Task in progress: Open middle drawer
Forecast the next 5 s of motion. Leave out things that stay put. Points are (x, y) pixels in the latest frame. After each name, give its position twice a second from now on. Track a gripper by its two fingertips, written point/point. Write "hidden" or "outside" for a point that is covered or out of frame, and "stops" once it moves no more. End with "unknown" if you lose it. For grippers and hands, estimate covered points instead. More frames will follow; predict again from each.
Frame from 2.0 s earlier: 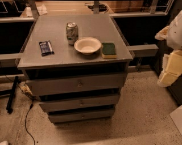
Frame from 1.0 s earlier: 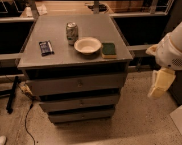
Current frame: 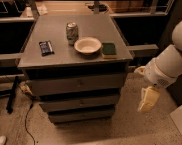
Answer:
robot gripper: (140, 111)/(135, 71) (136, 120)/(132, 81) (128, 133)/(126, 95) (128, 134)/(126, 96) (125, 140)/(124, 102) (118, 134)/(118, 99) (113, 129)/(113, 96) (104, 122)/(106, 94) (102, 124)/(105, 97) (104, 130)/(107, 101) (102, 128)/(106, 100)

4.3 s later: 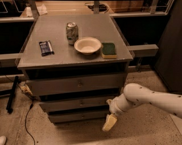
robot gripper: (105, 130)/(107, 101) (103, 128)/(106, 100) (100, 126)/(105, 99) (98, 124)/(104, 98) (97, 121)/(102, 96) (96, 118)/(102, 95) (95, 119)/(101, 95) (92, 117)/(98, 95) (91, 115)/(97, 94) (90, 117)/(97, 96) (90, 118)/(97, 97)

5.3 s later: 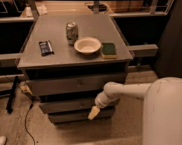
robot gripper: (90, 119)/(97, 97) (90, 120)/(97, 98) (92, 123)/(100, 101) (95, 128)/(103, 104) (98, 133)/(106, 107) (92, 122)/(99, 100) (91, 120)/(98, 98) (92, 120)/(99, 99) (91, 119)/(98, 98) (89, 116)/(97, 96) (89, 117)/(96, 97)

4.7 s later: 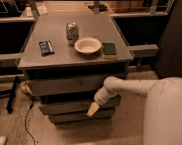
robot gripper: (89, 116)/(96, 96) (89, 118)/(96, 97) (89, 120)/(97, 99) (90, 121)/(97, 100) (90, 122)/(98, 101) (91, 121)/(99, 100) (90, 120)/(98, 100) (88, 120)/(96, 100) (87, 118)/(95, 98) (88, 121)/(96, 100) (90, 122)/(98, 102)

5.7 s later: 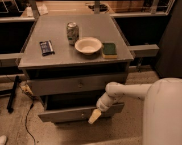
robot gripper: (90, 123)/(98, 103) (91, 124)/(99, 103) (91, 124)/(99, 104) (91, 124)/(100, 104) (91, 124)/(100, 104) (91, 124)/(100, 104) (92, 124)/(100, 104) (92, 124)/(101, 103) (92, 123)/(102, 103) (99, 127)/(110, 107) (100, 129)/(112, 108)

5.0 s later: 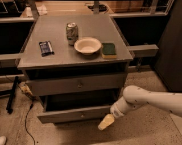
robot gripper: (100, 129)/(112, 108) (95, 122)/(106, 103) (91, 119)/(102, 100) (89, 119)/(99, 100) (88, 118)/(98, 99) (88, 115)/(97, 97) (86, 117)/(96, 99) (87, 122)/(96, 103) (85, 120)/(94, 102) (85, 123)/(93, 104) (85, 124)/(93, 105)

